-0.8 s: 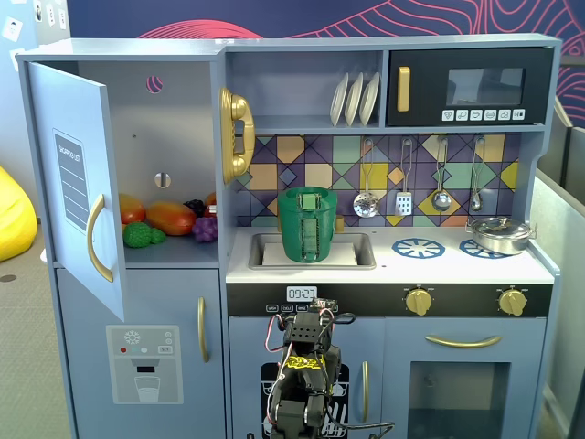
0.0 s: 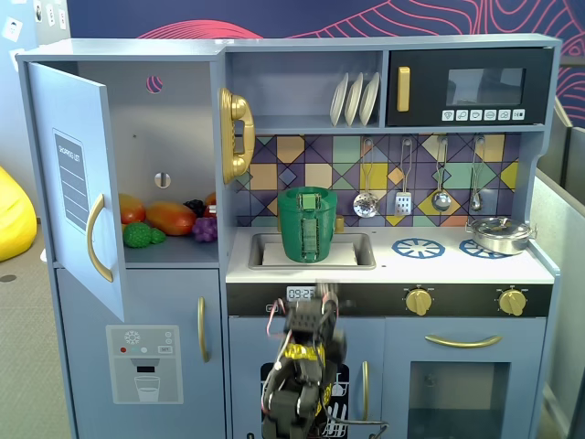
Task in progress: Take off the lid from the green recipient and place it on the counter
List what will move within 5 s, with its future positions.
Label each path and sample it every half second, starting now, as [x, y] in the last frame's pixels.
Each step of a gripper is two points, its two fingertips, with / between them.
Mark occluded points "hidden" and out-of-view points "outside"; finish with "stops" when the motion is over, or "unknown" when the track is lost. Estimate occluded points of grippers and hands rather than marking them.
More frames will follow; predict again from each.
green round lid: [307, 198] [307, 198] [307, 198] [307, 198] [307, 198] [307, 198] [346, 197] [394, 194] [416, 226] [417, 248] [415, 252]
black robot gripper: [324, 328]/[332, 329] [301, 236]/[321, 236] [299, 212]/[321, 212] [300, 204]/[323, 205] [302, 199]/[322, 200] [302, 198]/[317, 198] [335, 196]/[350, 198] [376, 194]/[392, 198] [399, 226]/[414, 230] [399, 245]/[417, 250] [372, 272]/[388, 276]

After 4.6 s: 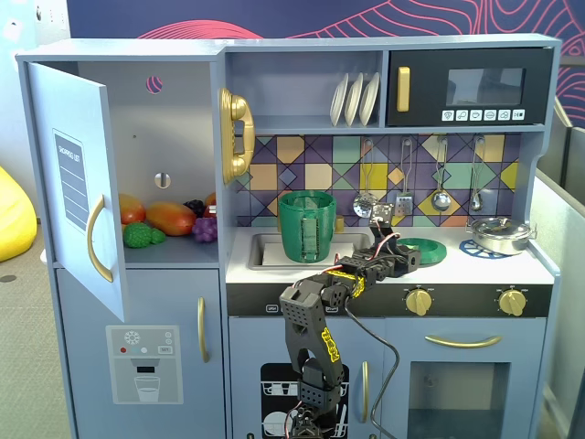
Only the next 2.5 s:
black robot gripper: [399, 248]/[417, 253] [366, 278]/[381, 282] [333, 308]/[344, 310] [301, 338]/[308, 338] [303, 348]/[309, 348] [308, 345]/[314, 345]

